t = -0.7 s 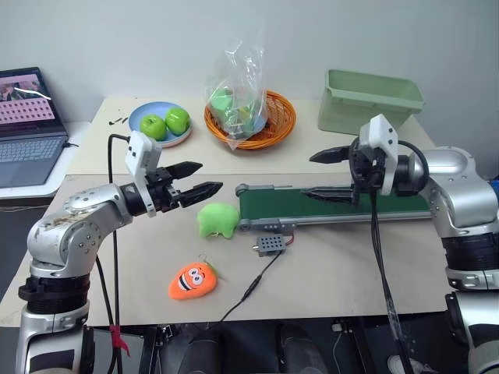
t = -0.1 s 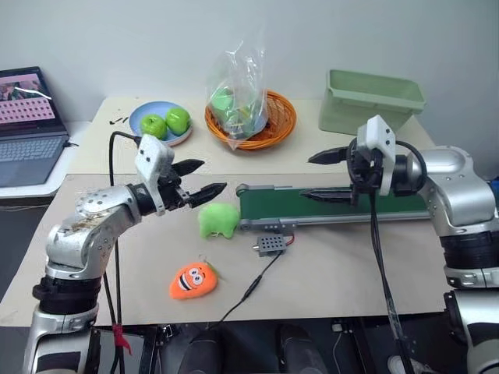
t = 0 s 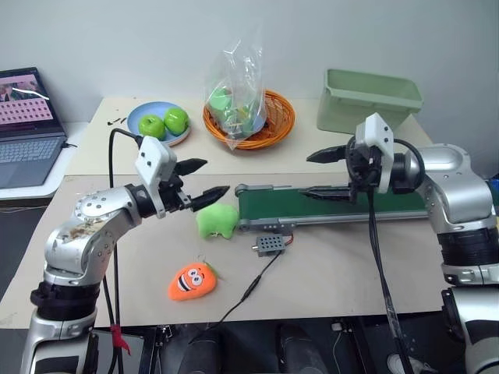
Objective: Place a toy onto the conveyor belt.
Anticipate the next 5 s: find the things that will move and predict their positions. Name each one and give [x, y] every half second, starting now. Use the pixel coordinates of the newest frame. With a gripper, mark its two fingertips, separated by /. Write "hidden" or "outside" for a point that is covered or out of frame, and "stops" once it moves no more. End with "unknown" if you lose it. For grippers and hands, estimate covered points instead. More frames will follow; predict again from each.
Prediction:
orange carrot plush toy: [193, 281] [193, 281] [193, 281] [191, 276] [193, 241] [222, 173] [245, 184] [261, 199] [279, 200] [317, 197] [360, 197]
left gripper: [207, 161]/[230, 187] [204, 205]/[222, 233] [201, 248]/[213, 280] [196, 259]/[207, 288] [195, 228]/[207, 251] [225, 158]/[233, 185] [251, 171]/[256, 197] [271, 188]/[274, 212] [273, 180]/[276, 215] [262, 152]/[269, 186] [232, 157]/[247, 184]
right gripper: [306, 160]/[298, 192] [304, 165]/[299, 198] [303, 170]/[299, 204] [303, 171]/[300, 205] [305, 170]/[302, 203] [306, 171]/[302, 205] [312, 171]/[306, 204] [319, 171]/[311, 206] [321, 170]/[313, 204] [321, 168]/[313, 203] [320, 164]/[313, 197]

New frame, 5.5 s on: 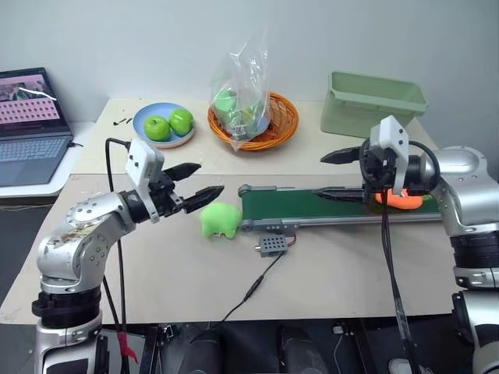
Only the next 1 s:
orange carrot plush toy: [399, 198] [439, 197] hidden

